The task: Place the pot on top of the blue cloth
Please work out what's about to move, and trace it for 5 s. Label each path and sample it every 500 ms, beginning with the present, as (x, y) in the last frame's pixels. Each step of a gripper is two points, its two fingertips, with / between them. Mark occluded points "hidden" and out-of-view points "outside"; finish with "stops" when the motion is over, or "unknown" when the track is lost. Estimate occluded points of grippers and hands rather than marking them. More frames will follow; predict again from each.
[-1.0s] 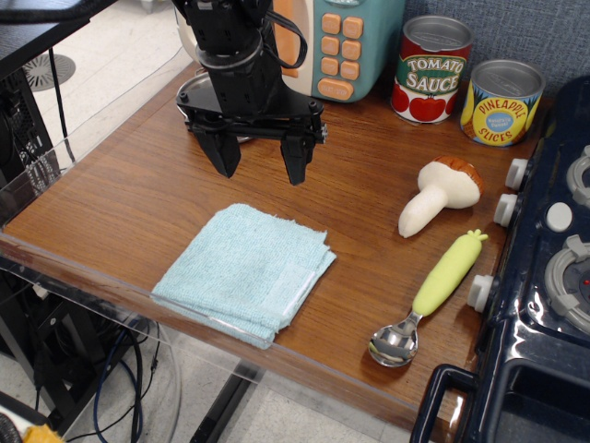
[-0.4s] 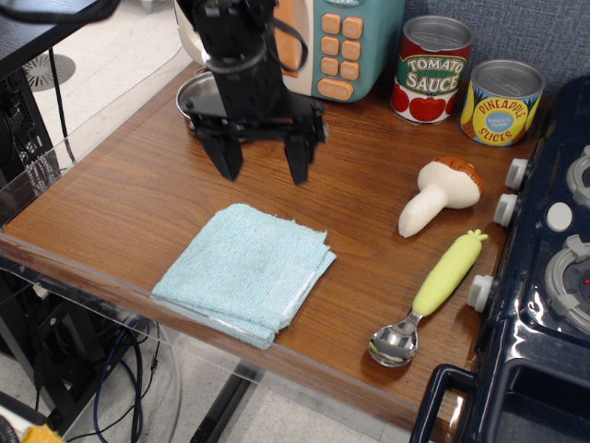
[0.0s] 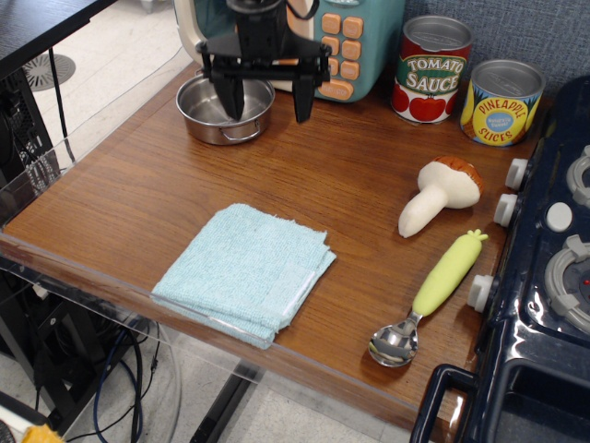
steel pot: (225, 107) (225, 107) (225, 107) (228, 105) (228, 110) (214, 114) (200, 119) (213, 201) (229, 231) (238, 244) (238, 248)
black robot gripper: (236, 120)/(302, 123) (246, 103)/(305, 113) (255, 112)/(305, 128) (262, 119)/(282, 127) (264, 127)/(276, 135) (257, 132)/(271, 138) (251, 137)/(267, 141) (263, 230)/(280, 237) (271, 262)/(288, 271) (272, 278)/(290, 290) (256, 260)/(302, 282)

